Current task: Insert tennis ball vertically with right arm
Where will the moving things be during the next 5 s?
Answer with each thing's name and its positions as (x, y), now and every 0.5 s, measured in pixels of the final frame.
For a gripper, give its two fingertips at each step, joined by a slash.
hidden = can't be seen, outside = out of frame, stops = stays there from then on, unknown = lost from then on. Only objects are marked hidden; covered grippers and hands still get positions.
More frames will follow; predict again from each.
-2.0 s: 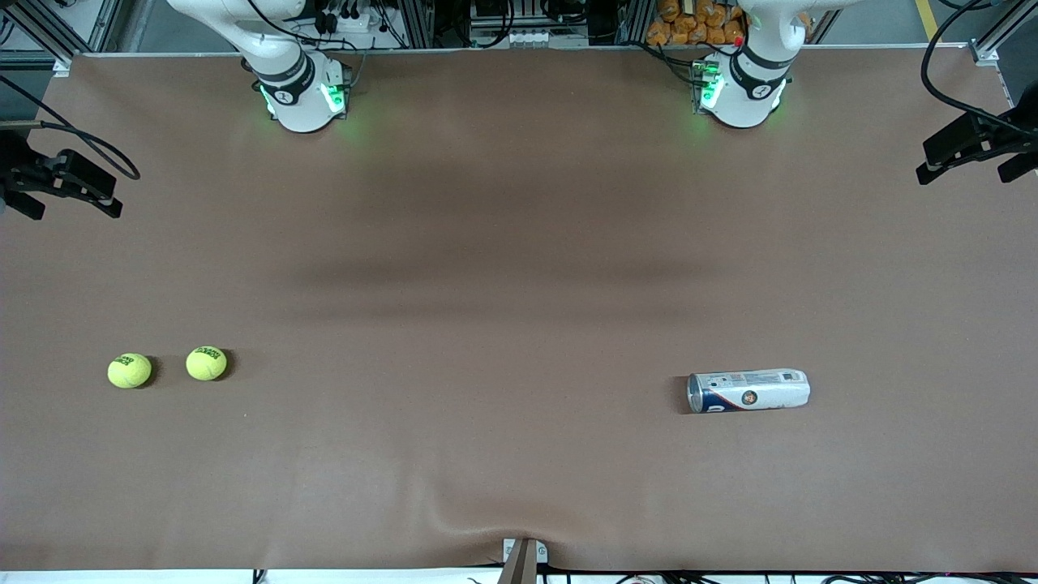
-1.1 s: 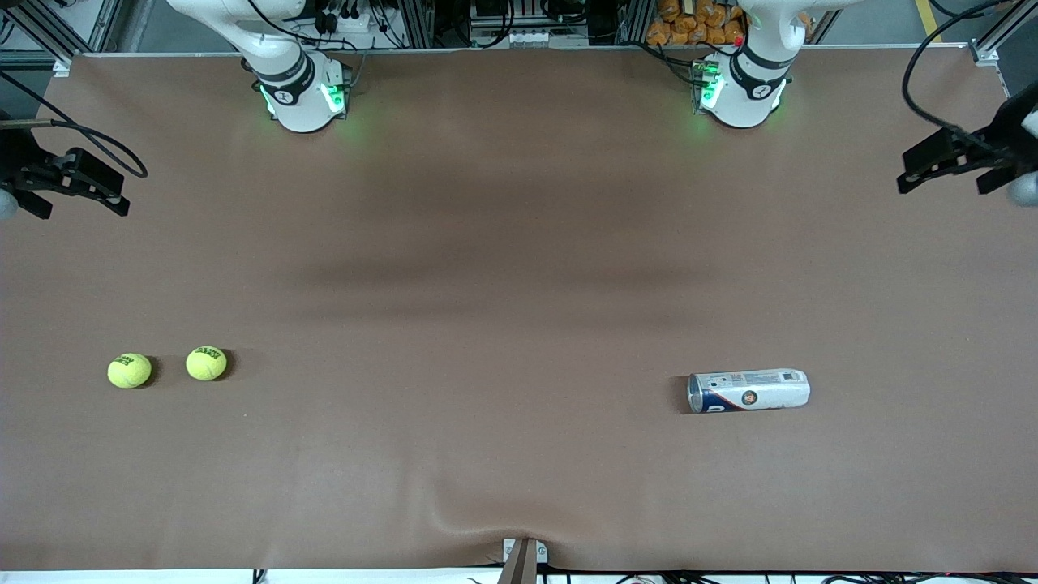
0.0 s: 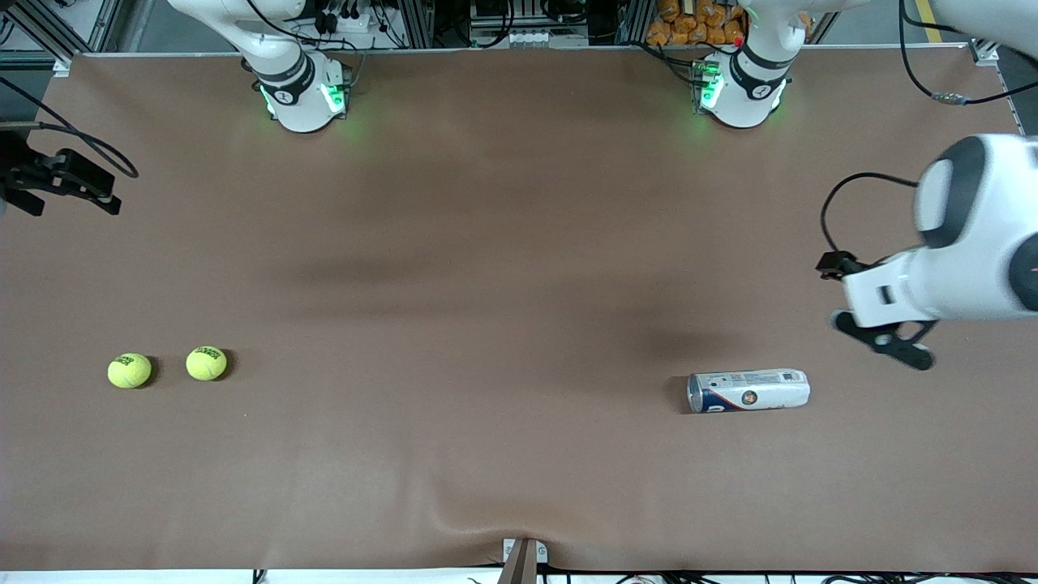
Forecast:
yellow tennis ball: (206, 363) (206, 363) (206, 363) (206, 363) (206, 363) (206, 363) (206, 363) (206, 364) (205, 367) (180, 345) (128, 295)
white and blue tennis ball can: (748, 391) (748, 391) (748, 391) (748, 391) (748, 391) (748, 391) (748, 393) (748, 393) (748, 394) (734, 391) (706, 386)
robot's left gripper: (825, 275)/(880, 302) (781, 288)/(827, 322) (768, 320)/(806, 359) (754, 347)/(784, 387) (738, 365)/(760, 407) (731, 373)/(749, 415) (728, 376)/(746, 417) (725, 375)/(742, 417) (723, 379)/(737, 414) (724, 387)/(737, 423) (691, 373)/(707, 411)
robot's right gripper: (45, 210)/(115, 208) (23, 226)/(89, 226) (89, 283)/(145, 283) (151, 304)/(198, 305) (170, 327)/(213, 328) (183, 345)/(224, 346) (187, 353)/(229, 354) (191, 360)/(232, 362) (199, 363)/(229, 364) (183, 367)/(212, 368) (141, 325)/(176, 326)

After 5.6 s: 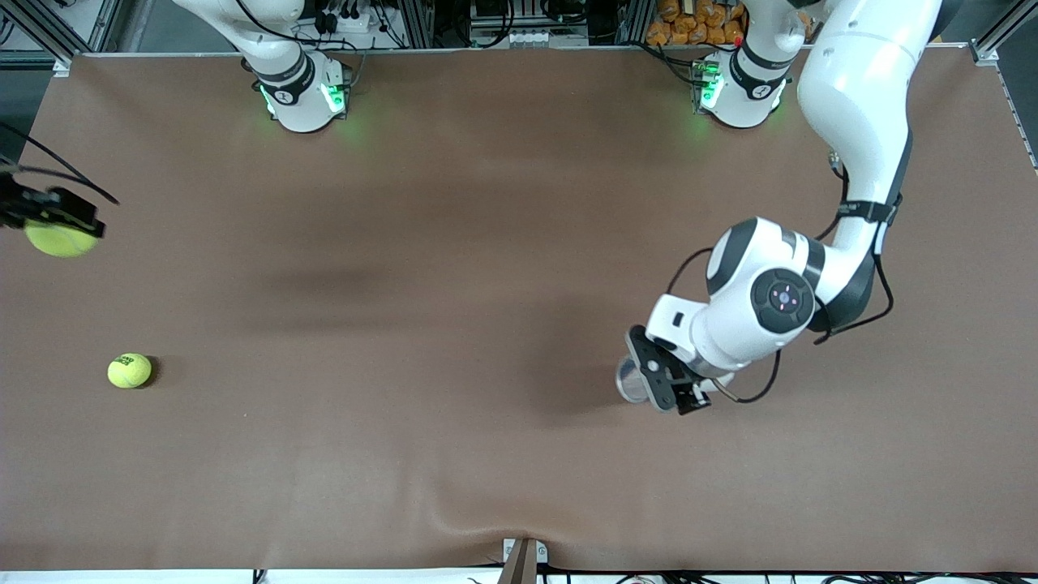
white and blue tennis ball can: (670, 378) (612, 370) (537, 371) (473, 353) (453, 332) (436, 311) (427, 297) stops
robot's left gripper: (649, 359)/(667, 400) (589, 352)/(608, 395) (521, 358)/(542, 399) (455, 339)/(480, 377) (417, 312)/(445, 345) (412, 302)/(440, 332) (405, 290)/(434, 318) stops

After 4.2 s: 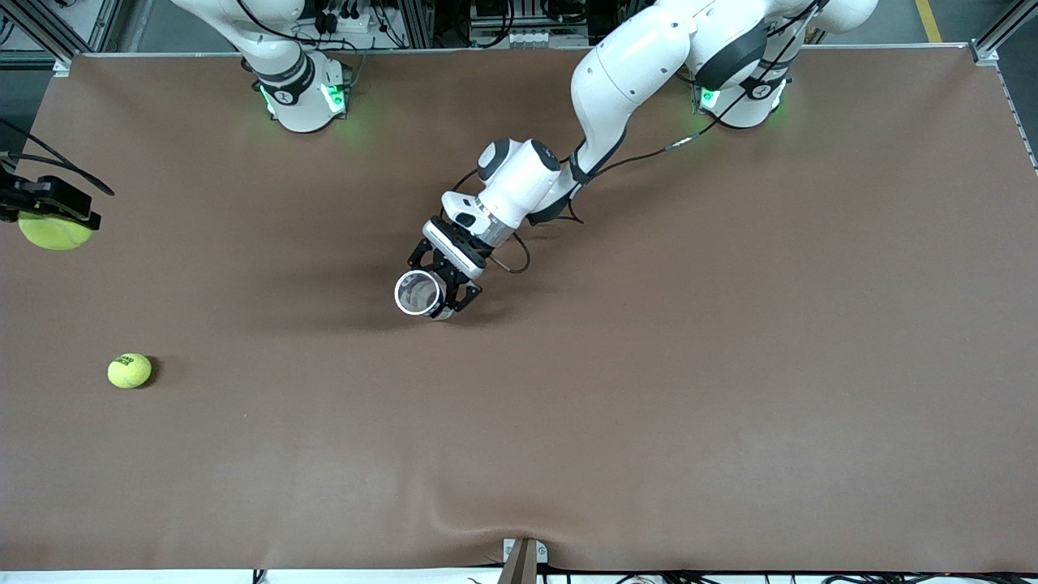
yellow tennis ball: (57, 224) (57, 224) (82, 229) (154, 255) (271, 299) (340, 315) (366, 308) (392, 300) (411, 295) (421, 298) (428, 300)
robot's right gripper: (53, 225)/(97, 223) (54, 225)/(98, 223) (58, 226)/(102, 224) (150, 249)/(192, 252) (273, 304)/(309, 311) (349, 303)/(384, 311) (376, 288)/(410, 294) (388, 281)/(422, 286) (383, 279)/(428, 286) (376, 281)/(425, 289) (237, 300)/(288, 301)

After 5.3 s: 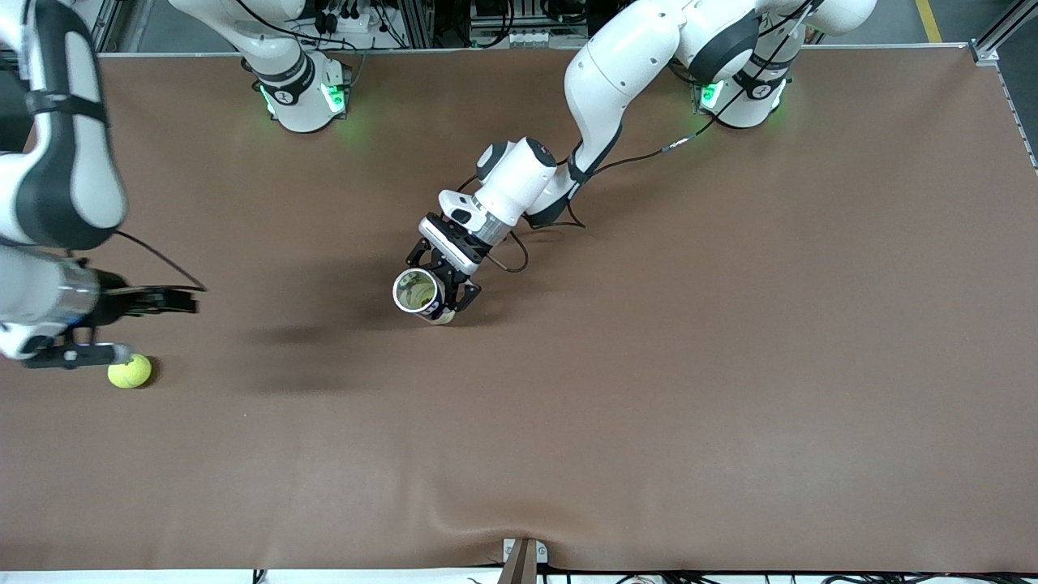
yellow tennis ball: (130, 371) (130, 371) (130, 371) (130, 371) (130, 371) (128, 364) (124, 343) (197, 318) (289, 303) (379, 292) (415, 289)
robot's right gripper: (139, 310)/(190, 307) (69, 348)/(123, 340) (76, 375)/(126, 368) (93, 375)/(140, 368) (105, 374)/(150, 367) (116, 373)/(149, 368) (101, 350)/(137, 344) (178, 316)/(216, 318) (310, 280)/(345, 292) (378, 270)/(411, 286) (401, 272)/(433, 287)

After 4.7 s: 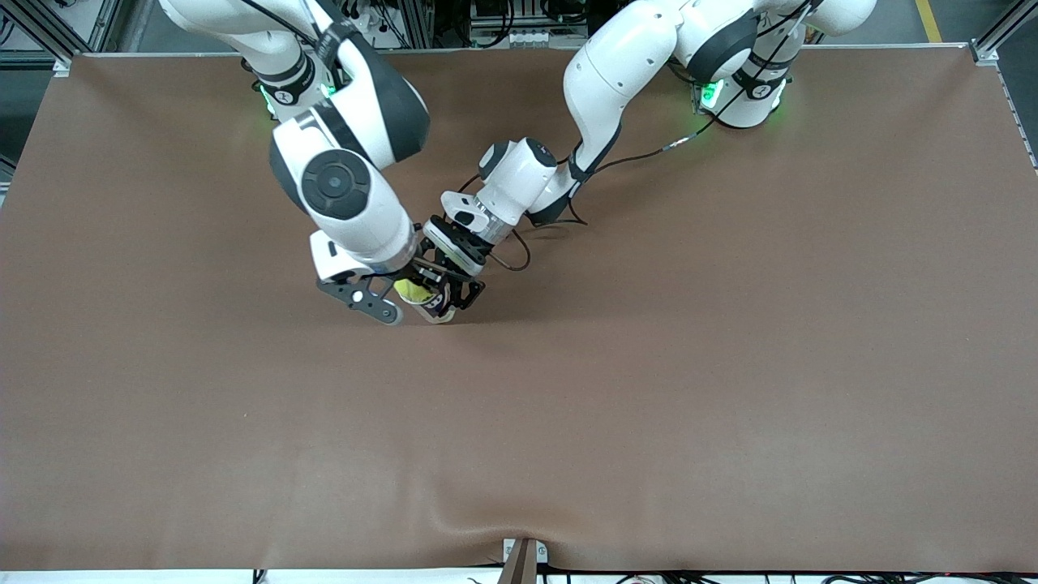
robot's left gripper: (409, 289)/(438, 315) (409, 288)/(438, 316) (409, 288)/(438, 316) (409, 288)/(438, 315) (408, 285)/(441, 316) (410, 284)/(442, 314) (416, 278)/(447, 308) (423, 277)/(453, 307) (435, 276)/(467, 307) (436, 264)/(468, 293) (445, 236)/(478, 263)
robot's right gripper: (398, 270)/(430, 285) (398, 274)/(429, 290) (387, 271)/(431, 294) (348, 275)/(395, 298) (206, 234)/(265, 250) (107, 230)/(171, 236) (90, 227)/(154, 232) (82, 212)/(147, 216) (59, 212)/(121, 215) (64, 214)/(126, 216) (55, 211)/(120, 213)

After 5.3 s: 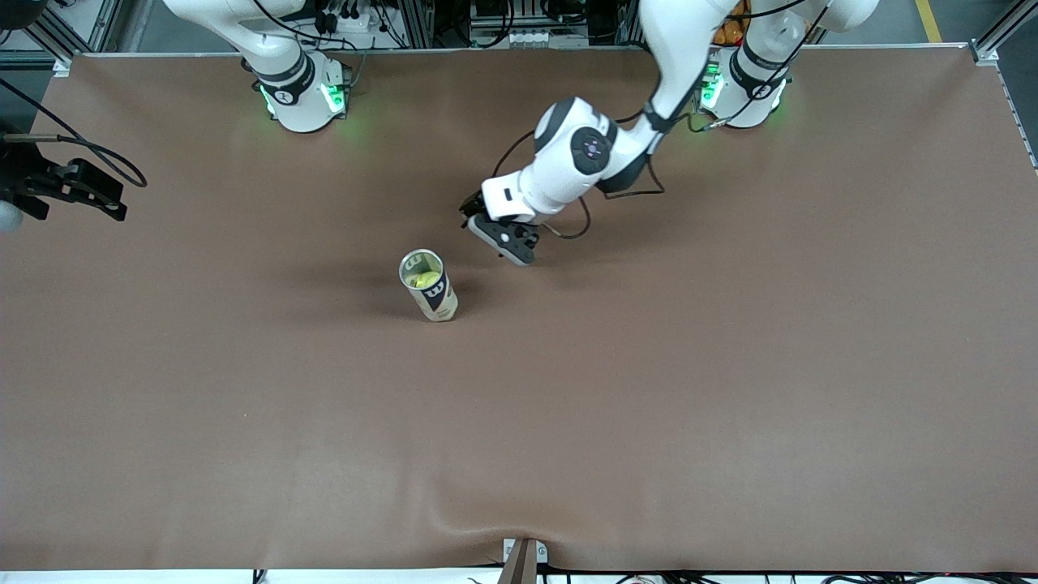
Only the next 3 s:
robot's left gripper: (463, 227)/(497, 252) (571, 272)/(613, 293) (726, 319)/(776, 330) (846, 315)/(902, 316) (888, 282)/(953, 283) (893, 262)/(960, 263) (911, 233)/(982, 234)
robot's right gripper: (49, 213)/(120, 214) (31, 215)/(105, 211) (30, 217)/(103, 214) stops

